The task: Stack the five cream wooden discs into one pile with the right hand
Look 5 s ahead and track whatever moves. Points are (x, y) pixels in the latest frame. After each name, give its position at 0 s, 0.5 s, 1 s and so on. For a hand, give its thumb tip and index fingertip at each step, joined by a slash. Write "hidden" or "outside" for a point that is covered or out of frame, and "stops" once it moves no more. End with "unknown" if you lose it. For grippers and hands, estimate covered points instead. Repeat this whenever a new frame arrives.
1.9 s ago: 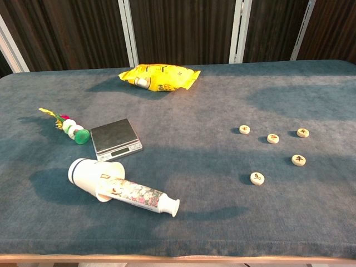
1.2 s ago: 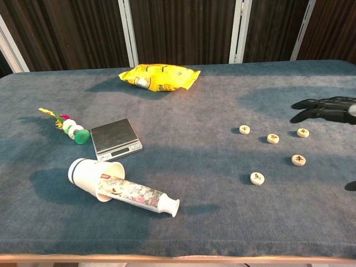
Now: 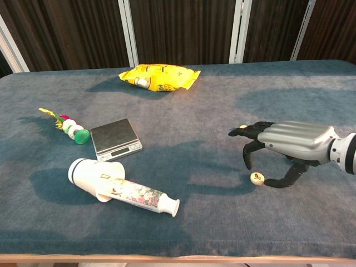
cream wooden disc with black character: (257, 179) (258, 179) (270, 159) (292, 156) (302, 157) stops
right robot hand: (265, 182)/(249, 169) (263, 186)/(251, 176) (273, 166)/(264, 155) (294, 163)/(285, 151) (304, 164)/(296, 152) (303, 163)/(296, 152) (303, 162)/(288, 147) (308, 157)/(288, 139) (302, 170)/(280, 153) (311, 171)/(291, 155) (311, 152)/(290, 133)

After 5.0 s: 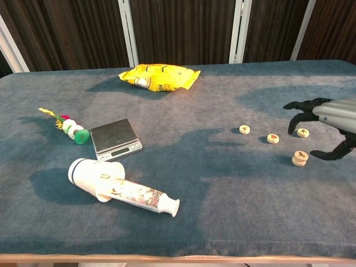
cream wooden disc with black character: (303, 133) (303, 133) (303, 134) (303, 133) (295, 140) (300, 151) stops
right robot hand: (311, 152)/(290, 133) (311, 143)/(295, 127) (308, 140)/(299, 128) (305, 139)/(299, 129) (299, 146)/(290, 136) (305, 157)/(295, 147) (307, 158)/(296, 148) (308, 152)/(292, 138) (296, 134)/(282, 119) (279, 136)/(269, 124) (276, 142)/(267, 130)

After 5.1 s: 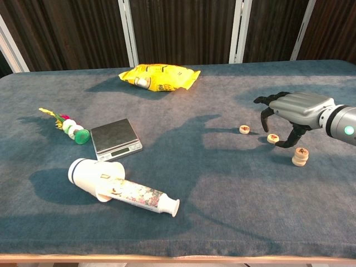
cream wooden disc with red character: (273, 139) (274, 139) (270, 132) (293, 139) (306, 146) (304, 148) stops
cream wooden disc with red character: (244, 130) (244, 130) (244, 130) (244, 130) (244, 130) (244, 130) (244, 130) (244, 130) (244, 130) (246, 130) (252, 122)
right robot hand: (276, 144)/(266, 131) (276, 145)/(270, 135) (271, 138)/(266, 127) (296, 146)/(288, 134) (310, 153)/(301, 141) (303, 144)/(292, 131) (288, 120)/(274, 103) (262, 123)/(252, 111) (248, 133)/(241, 125) (246, 135)/(241, 128) (252, 128)/(246, 120)

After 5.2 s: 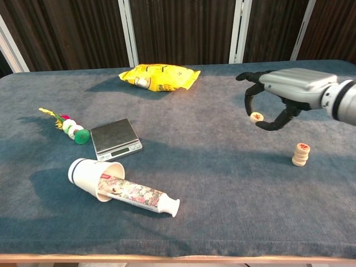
cream wooden disc with red character: (256, 117) (304, 132) (312, 138) (304, 143) (299, 145) (299, 145) (299, 145) (300, 145) (301, 144) (303, 144) (305, 144)
right robot hand: (256, 123)/(250, 115) (305, 139)/(296, 130) (313, 144)/(304, 136) (307, 149)/(294, 137) (305, 150)/(284, 133) (306, 156)/(283, 139) (308, 166)/(285, 149) (317, 166)/(293, 150) (318, 161)/(293, 143) (317, 160)/(293, 141) (330, 157)/(301, 123)

